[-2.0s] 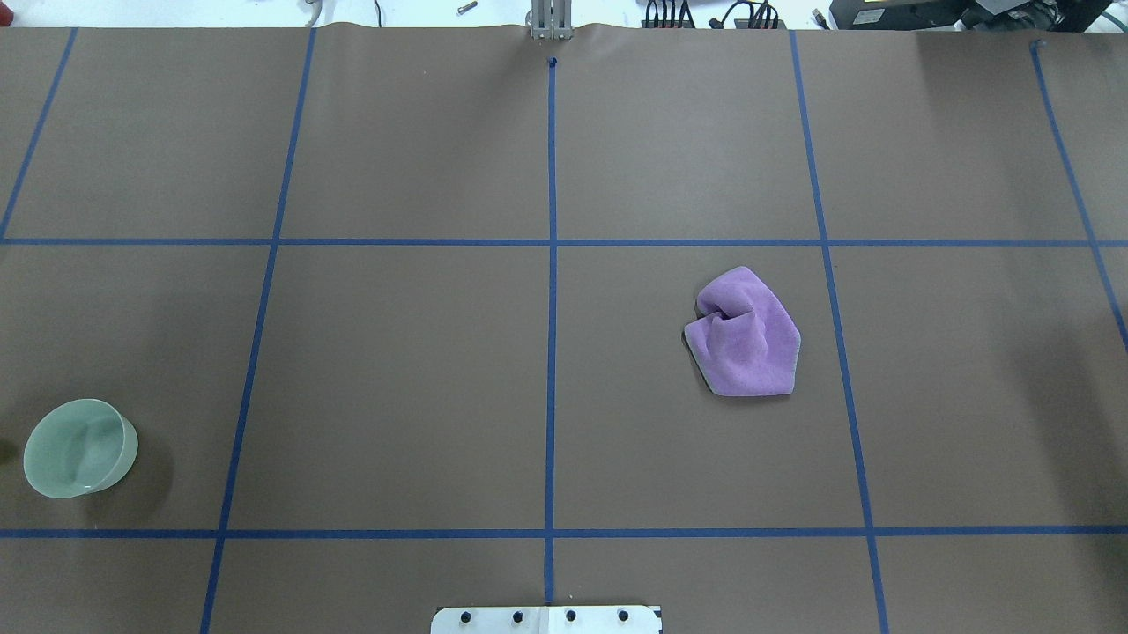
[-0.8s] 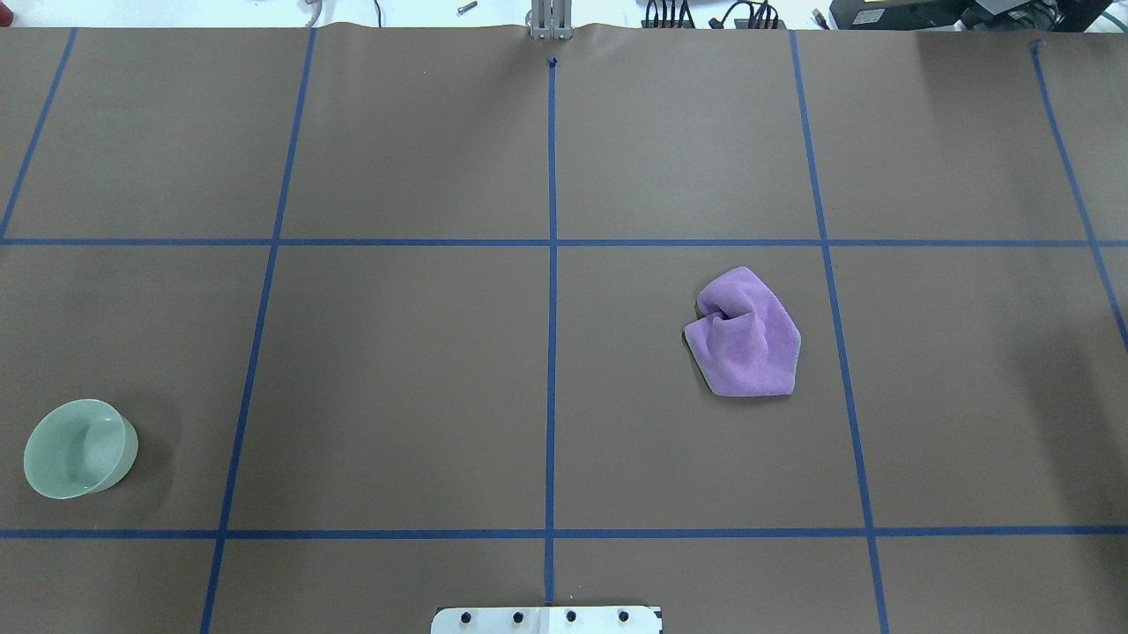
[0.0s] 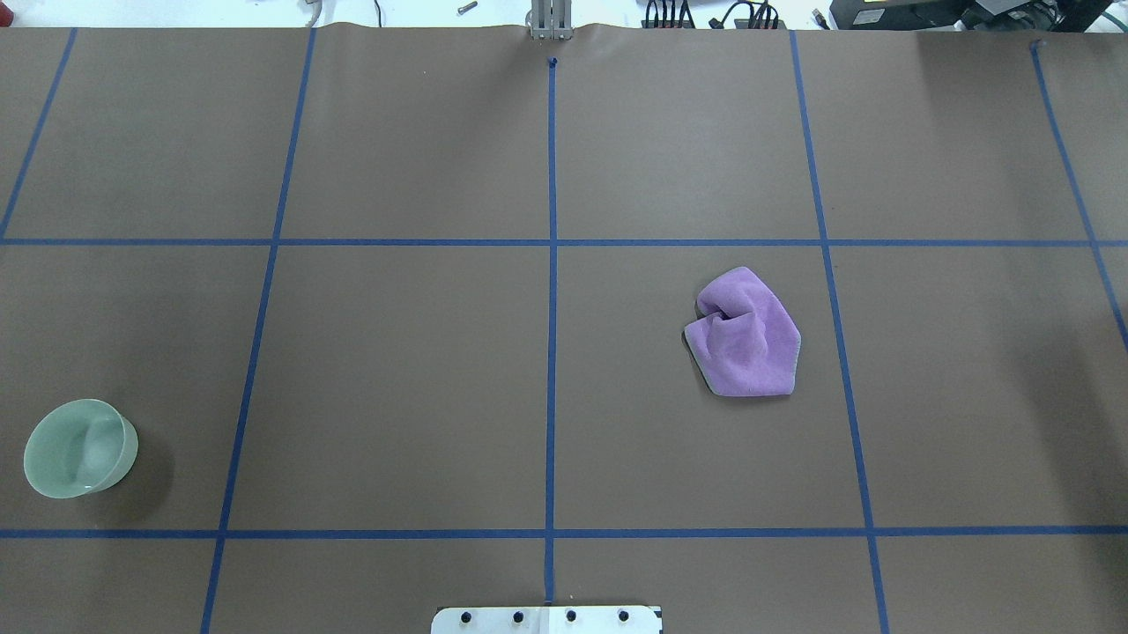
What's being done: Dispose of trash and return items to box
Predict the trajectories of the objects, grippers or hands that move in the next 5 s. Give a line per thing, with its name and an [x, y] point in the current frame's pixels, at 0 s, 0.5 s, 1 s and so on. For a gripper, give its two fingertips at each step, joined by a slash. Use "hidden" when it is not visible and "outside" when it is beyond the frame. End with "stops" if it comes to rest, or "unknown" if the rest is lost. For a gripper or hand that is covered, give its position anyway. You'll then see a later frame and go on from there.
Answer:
left gripper: outside outside outside outside outside outside outside [46, 354]/[40, 368] [60, 382]/[55, 396] [72, 407]/[66, 421] [70, 414]/[64, 427]

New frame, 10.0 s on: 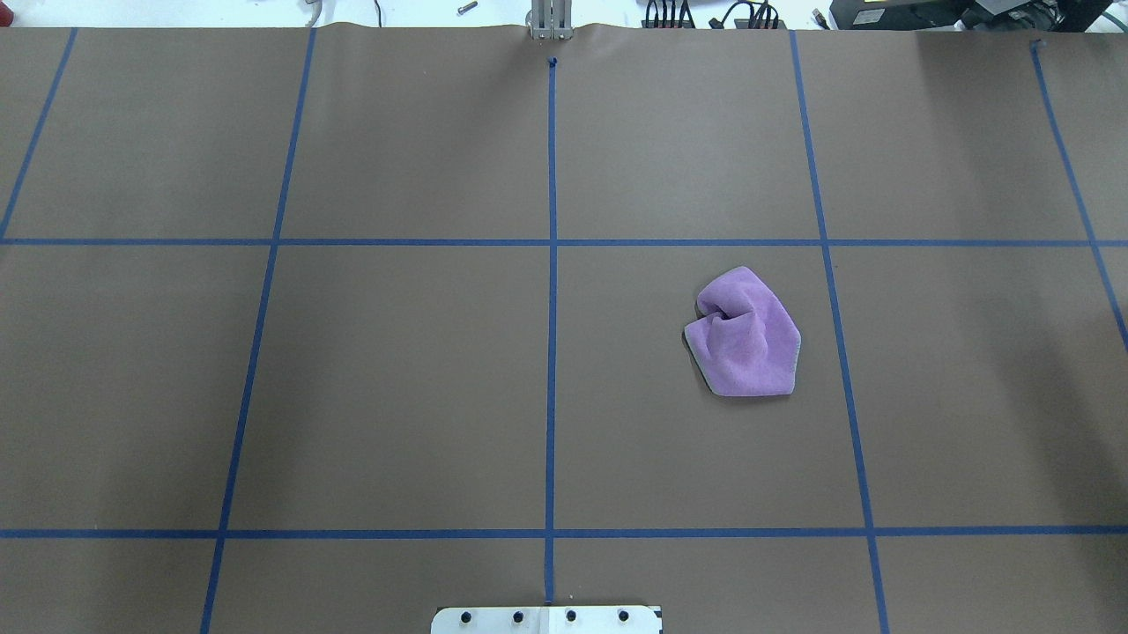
purple cloth: [744, 335] [744, 335] [744, 335] [744, 335] [744, 335] [744, 335] [755, 313] [772, 277] [932, 240] hidden hidden
right gripper: outside [1036, 217]/[1038, 232] [816, 230]/[820, 256] [742, 286]/[742, 308] [718, 296]/[717, 319] [715, 301]/[714, 319] [735, 272]/[735, 287] [766, 222]/[766, 236] [956, 180]/[960, 205] outside outside

